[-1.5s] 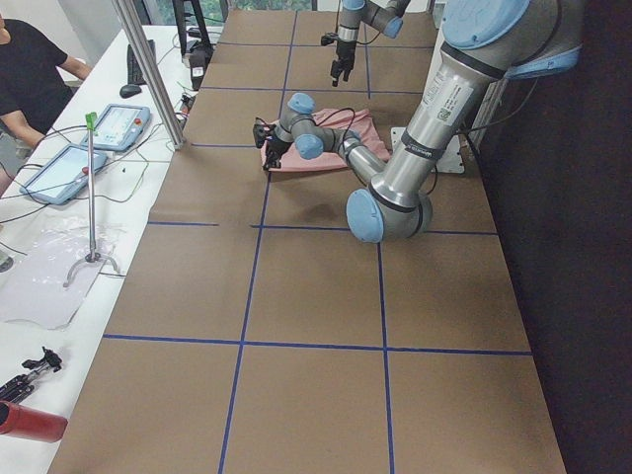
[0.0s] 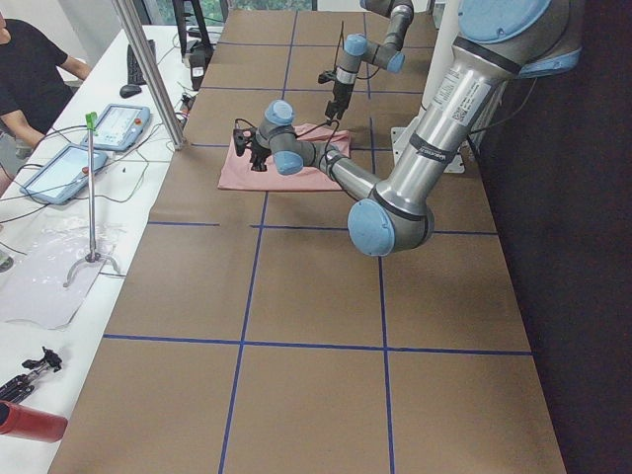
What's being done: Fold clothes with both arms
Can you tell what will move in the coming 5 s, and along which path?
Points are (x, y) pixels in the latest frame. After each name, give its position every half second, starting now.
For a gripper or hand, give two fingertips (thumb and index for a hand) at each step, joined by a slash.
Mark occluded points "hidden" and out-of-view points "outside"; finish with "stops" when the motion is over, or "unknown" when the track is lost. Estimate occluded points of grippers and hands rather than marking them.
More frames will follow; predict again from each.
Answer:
pink cloth garment: (286, 159) (286, 159) (286, 159) (286, 159) (286, 159) (292, 156) (298, 153) (303, 150) stops
robot's left gripper: (254, 170)/(253, 163) (256, 172)/(255, 164) (256, 172)/(255, 164) (257, 175)/(256, 167) (258, 173)/(257, 165) (287, 167)/(284, 158) (339, 170)/(334, 160) (363, 179)/(355, 169) (368, 180)/(363, 173) (372, 182)/(367, 175) (371, 176)/(371, 176)
robot's right gripper: (329, 129)/(339, 124) (333, 137)/(342, 132) (334, 139)/(342, 134) (337, 139)/(339, 137) (338, 135)/(339, 134) (347, 125)/(347, 124) (352, 121)/(352, 121) stops

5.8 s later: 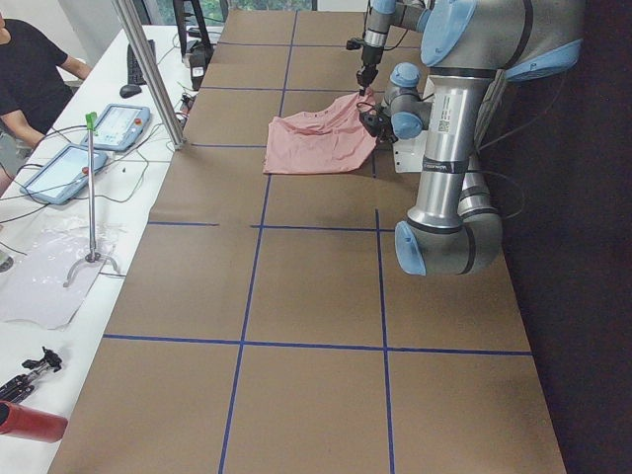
pink cloth garment: (321, 138) (313, 139) (305, 140) (299, 141) stops
robot's left gripper: (377, 145)/(376, 145) (335, 131)/(335, 131) (299, 142)/(299, 142) (290, 149)/(290, 148) (251, 167)/(250, 164) (244, 176)/(244, 167) (234, 213)/(240, 201) (219, 281)/(230, 265) (248, 344)/(261, 311) (270, 366)/(281, 329) (274, 369)/(285, 332)
robot's right gripper: (362, 99)/(362, 99) (331, 91)/(331, 91) (303, 94)/(303, 94) (292, 102)/(292, 102) (256, 111)/(262, 108) (245, 83)/(256, 76) (257, 44)/(261, 36) (277, 12)/(277, 6) (299, 7)/(297, 0) (304, 7)/outside (306, 7)/outside

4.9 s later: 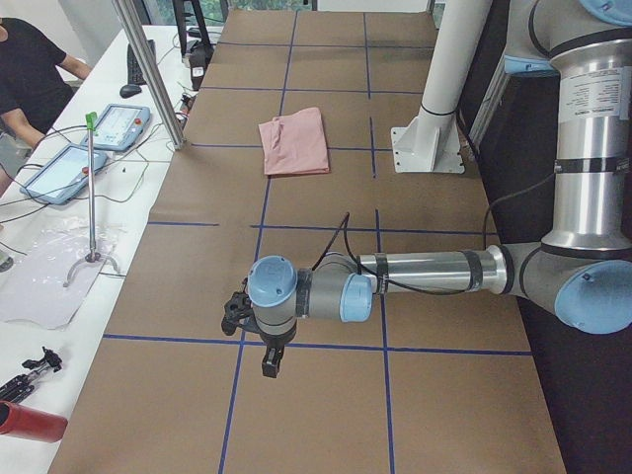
robot's left gripper: (275, 368)/(285, 331) (269, 363)/(281, 327) (277, 362)/(283, 325) (287, 352)/(292, 316) (287, 346)/(292, 310) (287, 346)/(292, 310) (287, 347)/(293, 310) (289, 348)/(295, 312) (306, 341)/(311, 306) (321, 340)/(328, 305) (320, 337)/(327, 302)
robot's right gripper: (305, 6)/outside (307, 9)/(305, 0) (308, 9)/(306, 1) (311, 10)/(309, 2) (311, 14)/(309, 6) (314, 16)/(313, 8) stops

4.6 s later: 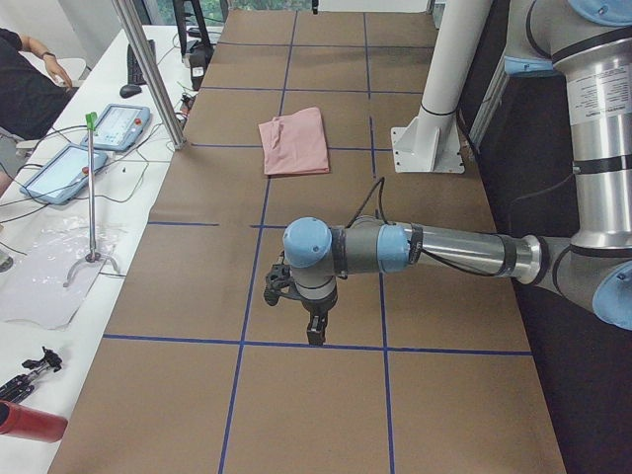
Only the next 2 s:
human hand on the left: outside (38, 108)/(41, 115) (47, 108)/(51, 115) (61, 109)/(65, 115) (59, 112)/(61, 117)
human hand on the right: (56, 82)/(68, 90) (64, 87)/(73, 91) (71, 88)/(79, 88) (77, 87)/(84, 84) (73, 89)/(80, 88)

